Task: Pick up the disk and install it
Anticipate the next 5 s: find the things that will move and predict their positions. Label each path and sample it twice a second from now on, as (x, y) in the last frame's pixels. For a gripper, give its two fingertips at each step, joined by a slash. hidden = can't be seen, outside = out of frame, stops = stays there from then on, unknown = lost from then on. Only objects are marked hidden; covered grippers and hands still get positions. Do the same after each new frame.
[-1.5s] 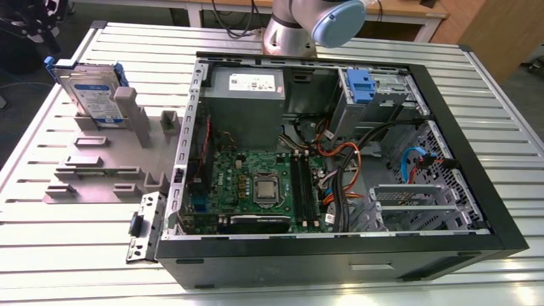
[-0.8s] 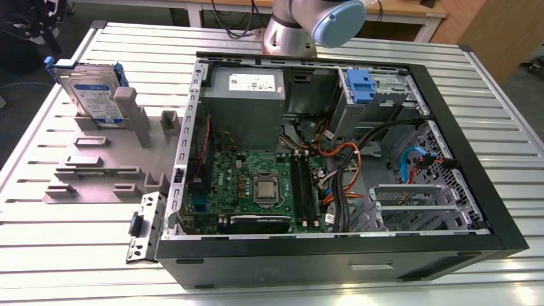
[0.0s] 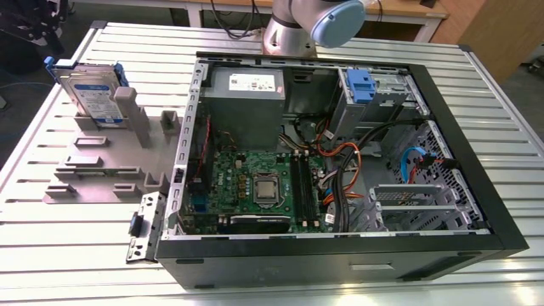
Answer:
gripper: (59, 51)/(56, 54) (63, 51)/(53, 58) (67, 50)/(52, 62) (69, 49)/(52, 66) (69, 50)/(53, 68) (69, 51)/(54, 71) (69, 53)/(54, 73) (70, 55)/(55, 75) (71, 57)/(57, 76) (73, 58)/(59, 78) (74, 60)/(60, 80)

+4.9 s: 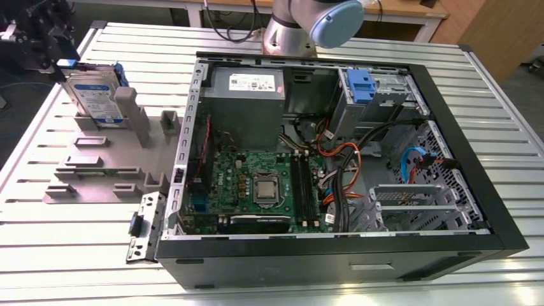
gripper: (74, 60)/(60, 80) (74, 61)/(61, 80) (74, 61)/(61, 81) (75, 61)/(61, 81) (75, 63)/(62, 83) (76, 67)/(63, 86) (76, 68)/(64, 87) stops

